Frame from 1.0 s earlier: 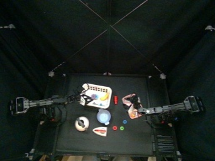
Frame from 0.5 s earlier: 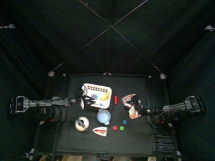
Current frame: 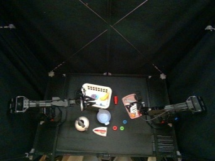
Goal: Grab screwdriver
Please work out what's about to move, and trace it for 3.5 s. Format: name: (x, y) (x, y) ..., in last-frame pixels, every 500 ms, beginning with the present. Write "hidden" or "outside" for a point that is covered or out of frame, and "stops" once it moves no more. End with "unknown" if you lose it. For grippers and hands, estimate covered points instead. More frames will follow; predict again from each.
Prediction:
robot's right gripper: (129, 106) (134, 109) (143, 110) (144, 110) (143, 110) (142, 110) stops

